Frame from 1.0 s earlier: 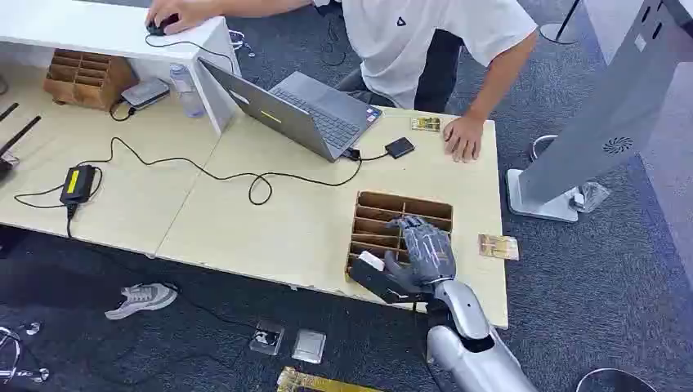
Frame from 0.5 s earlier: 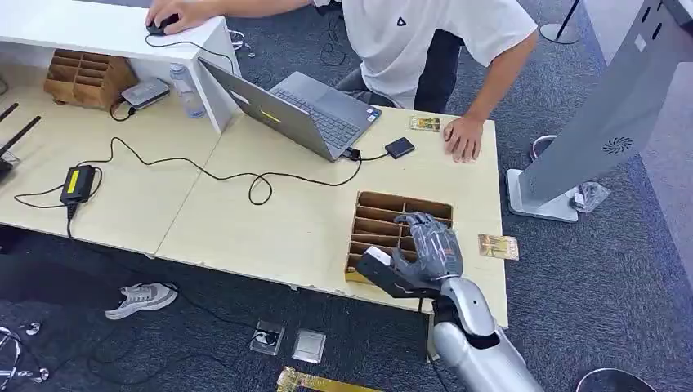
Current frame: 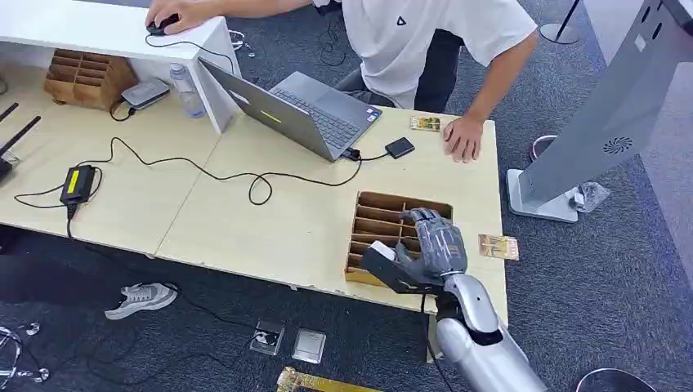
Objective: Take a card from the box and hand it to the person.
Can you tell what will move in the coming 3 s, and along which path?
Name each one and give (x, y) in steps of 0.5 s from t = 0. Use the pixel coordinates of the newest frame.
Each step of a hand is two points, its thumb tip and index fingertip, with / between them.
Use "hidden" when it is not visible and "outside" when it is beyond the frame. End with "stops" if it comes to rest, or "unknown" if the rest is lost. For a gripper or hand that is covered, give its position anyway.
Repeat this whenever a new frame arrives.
wooden divided organizer box: (400, 241) (400, 241) (400, 241) (398, 251) stops
gray five-fingered robot hand: (398, 246)/(402, 215) (405, 246)/(407, 212) (410, 251)/(419, 219) (414, 251)/(414, 237) (412, 242)/(409, 235) (415, 218)/(413, 209) (426, 198)/(424, 191)
human hand on the right: (445, 138)/(447, 153) (445, 138)/(447, 153) (445, 138)/(447, 153) (445, 138)/(447, 153) (434, 138)/(444, 152) (410, 162)/(435, 169) (398, 198)/(430, 195)

